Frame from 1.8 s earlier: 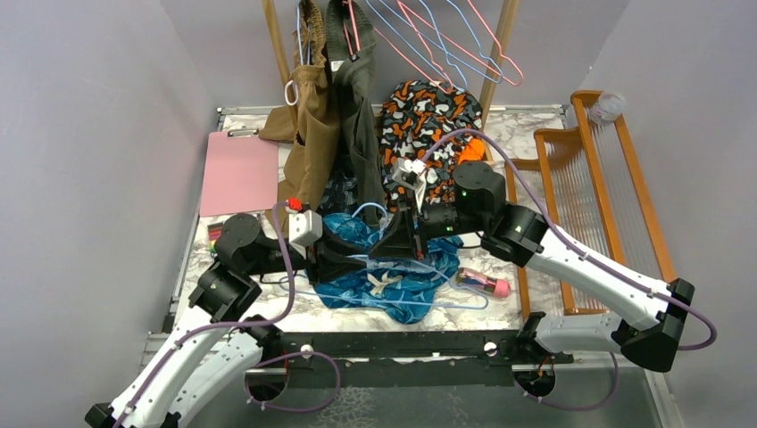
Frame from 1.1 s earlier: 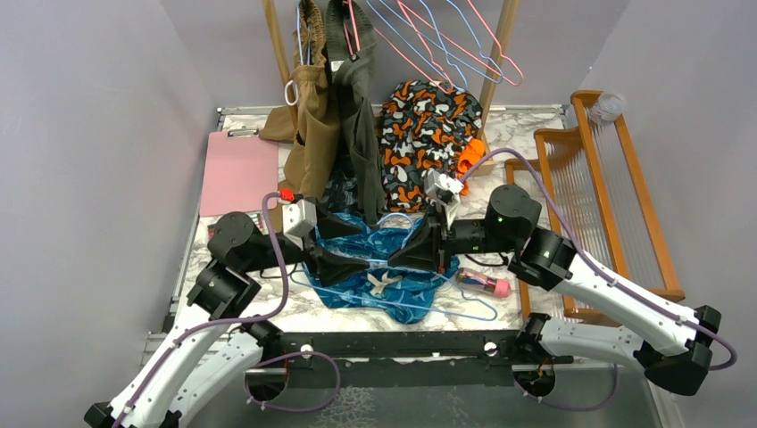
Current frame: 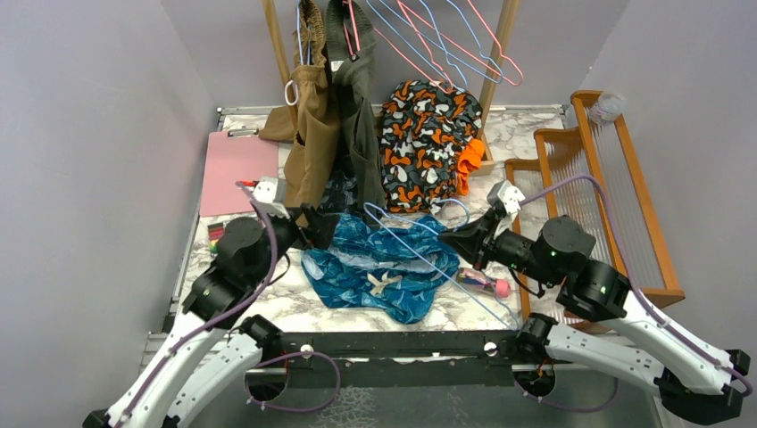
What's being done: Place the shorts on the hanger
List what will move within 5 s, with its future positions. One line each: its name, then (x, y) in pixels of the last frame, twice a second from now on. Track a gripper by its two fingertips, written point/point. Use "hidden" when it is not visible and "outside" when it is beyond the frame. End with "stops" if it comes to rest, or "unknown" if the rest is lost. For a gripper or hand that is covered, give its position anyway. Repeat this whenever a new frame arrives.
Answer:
light blue wire hanger: (442, 257) (451, 262) (447, 266) (442, 266) (432, 266) (422, 266) (420, 267) (414, 266) (401, 273) (382, 269) (366, 266)
robot's left gripper: (305, 209)/(339, 215) (312, 248)/(345, 242) (314, 252)/(332, 249) (318, 249)/(332, 247) (327, 247)/(328, 247) (326, 235)/(326, 235) (325, 238)/(326, 238) (327, 239)/(327, 239) (335, 237)/(336, 237) stops
robot's right gripper: (438, 233)/(439, 233) (449, 241)/(449, 241) (443, 246)/(443, 246) (438, 248)/(438, 248) (437, 251)/(437, 250) (419, 247)/(419, 247) (413, 249)/(413, 249) (405, 248)/(405, 248) (390, 257)/(390, 256) (359, 249)/(359, 249) (345, 246)/(346, 246)

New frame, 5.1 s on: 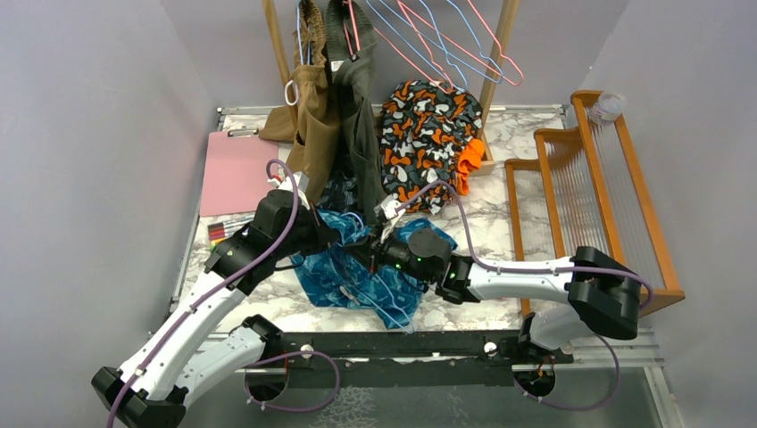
blue patterned shorts: (371, 267) (371, 267) (365, 268) (344, 264) (340, 252) (341, 240) (380, 208) (387, 217) (390, 254) (389, 265) (386, 277)
light blue wire hanger: (363, 266) (365, 267) (352, 267) (343, 261) (350, 249) (362, 237) (431, 209) (454, 206) (454, 235) (441, 246) (425, 259)
robot's left gripper: (338, 236)/(338, 236) (343, 235)/(344, 235) (349, 238)/(350, 238) (347, 230)/(355, 231) (332, 220)/(353, 230) (270, 210)/(289, 257) (219, 198)/(250, 257) (227, 189)/(261, 241) (243, 159)/(278, 213) (343, 152)/(362, 201) (345, 171)/(359, 226)
robot's right gripper: (343, 246)/(343, 246) (349, 244)/(350, 244) (335, 249)/(335, 248) (337, 237)/(337, 236) (344, 228)/(345, 228) (369, 218)/(369, 218) (457, 185)/(457, 185) (485, 201)/(485, 201) (486, 224)/(486, 224) (465, 231)/(465, 231) (434, 238)/(434, 238)

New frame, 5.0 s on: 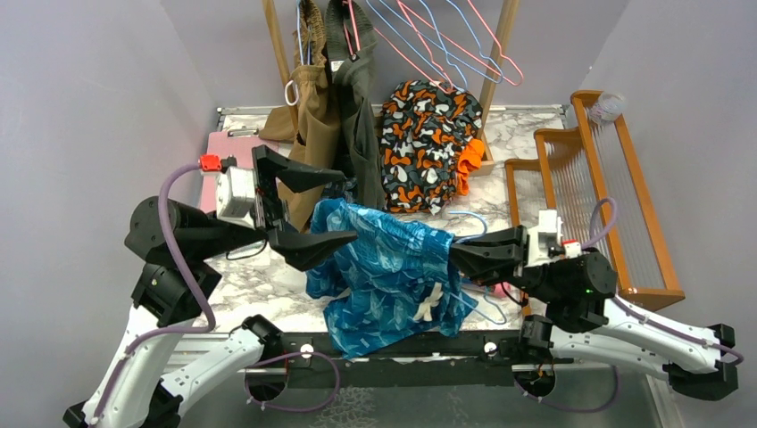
blue patterned shorts: (386, 277) (376, 293) (373, 299) (370, 299) stops
light blue wire hanger: (425, 259) (402, 275) (394, 283) (394, 284) (397, 285) (395, 286) (394, 286) (394, 286) (393, 283) (393, 279) (396, 272)
robot's left gripper: (345, 172)/(359, 227) (368, 214)/(375, 261) (371, 236)/(376, 282) (355, 230)/(364, 275) (360, 238)/(365, 260) (378, 249)/(380, 261) (379, 248)/(382, 271) (381, 261)/(382, 270) (383, 267)/(383, 269) (386, 261)/(386, 262) (389, 253)/(389, 255)
robot's right gripper: (433, 239)/(433, 238) (400, 257)/(400, 256) (390, 264)/(390, 264) (398, 266)/(398, 266) (403, 267)/(403, 266) (399, 268)/(399, 267) (396, 268)/(396, 268) (395, 268)/(395, 268) (395, 265)/(395, 264) (396, 260)/(396, 260) (402, 256)/(402, 256)

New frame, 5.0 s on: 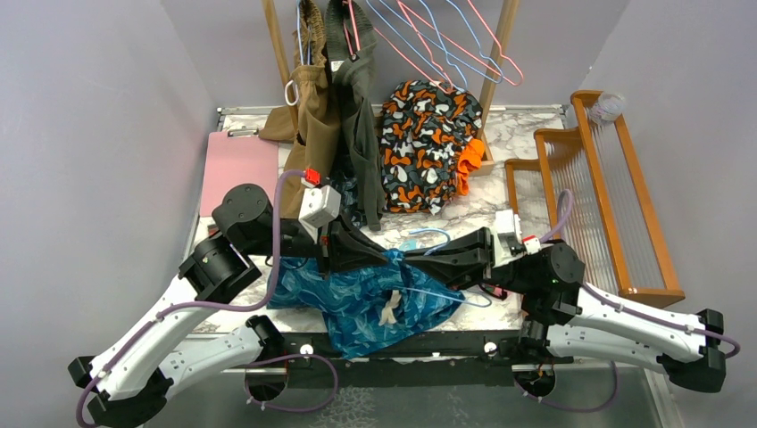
blue patterned shorts: (365, 299) (365, 298) (365, 298) (365, 296) (364, 293) (363, 290) (358, 289) (353, 289) (364, 285) (391, 280) (396, 287)
light blue wire hanger: (396, 272) (396, 271) (395, 264) (393, 264) (389, 269) (386, 274) (382, 271) (379, 267) (401, 266) (442, 270) (439, 274)
robot's left gripper: (389, 254)/(389, 255) (390, 253)/(390, 255) (391, 250)/(391, 252) (396, 247)/(396, 248) (403, 242)/(403, 243) (420, 227)/(420, 229) (420, 218)/(421, 225) (417, 207)/(419, 234) (354, 164)/(356, 235) (407, 184)/(413, 232) (437, 217)/(436, 264)
robot's right gripper: (402, 256)/(402, 256) (406, 254)/(406, 254) (407, 251)/(407, 250) (404, 248)/(404, 248) (395, 253)/(395, 253) (385, 265)/(385, 265) (392, 256)/(392, 256) (394, 252)/(394, 251) (430, 248)/(430, 248) (471, 254)/(471, 254) (457, 260)/(457, 260)

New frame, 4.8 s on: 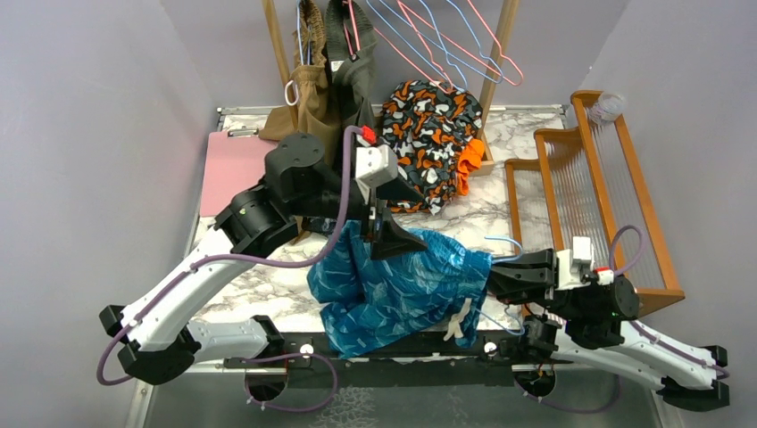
blue patterned shorts: (397, 286) (394, 289) (391, 291) (388, 294) (386, 296) (367, 287) (353, 277) (343, 265) (339, 258) stops
light blue wire hanger: (442, 273) (435, 276) (427, 278) (420, 277) (414, 258) (381, 235) (358, 214) (346, 191) (339, 176) (339, 170) (343, 172)
robot's left gripper: (424, 199)/(428, 244) (435, 227)/(433, 275) (421, 240)/(421, 284) (413, 269)/(413, 271) (409, 265)/(409, 266) (377, 250)/(377, 250) (333, 217)/(334, 217) (330, 200)/(331, 201) (319, 181)/(320, 182) (325, 184)/(326, 185) (328, 186)/(329, 187)
robot's right gripper: (465, 258)/(465, 258) (441, 260)/(441, 260) (426, 262)/(426, 262) (419, 262)/(419, 262) (415, 273)/(420, 243) (439, 247)/(452, 212) (420, 242)/(444, 219) (407, 254)/(431, 233) (417, 247)/(438, 227) (404, 253)/(422, 232) (402, 250)/(409, 244)

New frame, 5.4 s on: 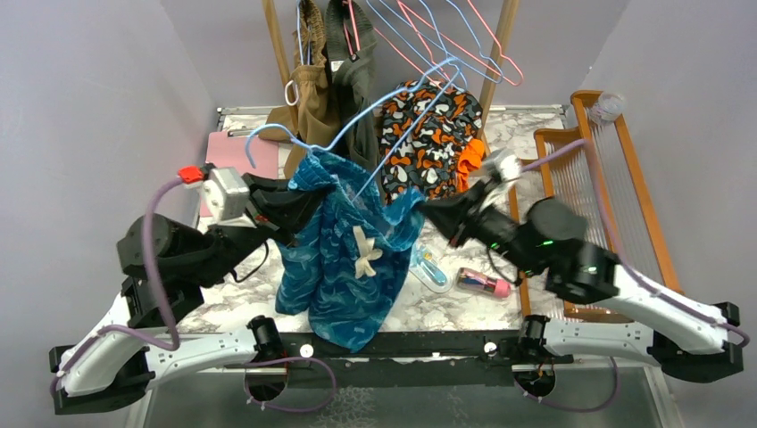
blue patterned shorts: (345, 246) (356, 240) (361, 265) (355, 279) (355, 284) (356, 290) (355, 290) (354, 290) (354, 290) (364, 287) (367, 287)
light blue wire hanger: (350, 161) (338, 163) (338, 196) (327, 214) (342, 228) (357, 241) (357, 241) (357, 241) (357, 241) (374, 254) (378, 259)
robot's left gripper: (334, 177)/(334, 178) (314, 193)/(314, 194) (325, 210)/(325, 211) (314, 229)/(315, 229) (335, 243)/(336, 244) (345, 253)/(345, 253) (344, 252)/(345, 252) (343, 252)/(344, 252) (343, 255)/(344, 255) (353, 267)/(354, 268) (357, 268)/(358, 269)
robot's right gripper: (419, 200)/(419, 200) (419, 203)/(419, 203) (403, 200)/(403, 200) (404, 233)/(404, 233) (423, 264)/(423, 264) (421, 267)/(430, 266) (426, 280)/(436, 280) (420, 277)/(428, 277) (425, 273)/(425, 273) (441, 245)/(441, 245) (453, 241)/(453, 241)

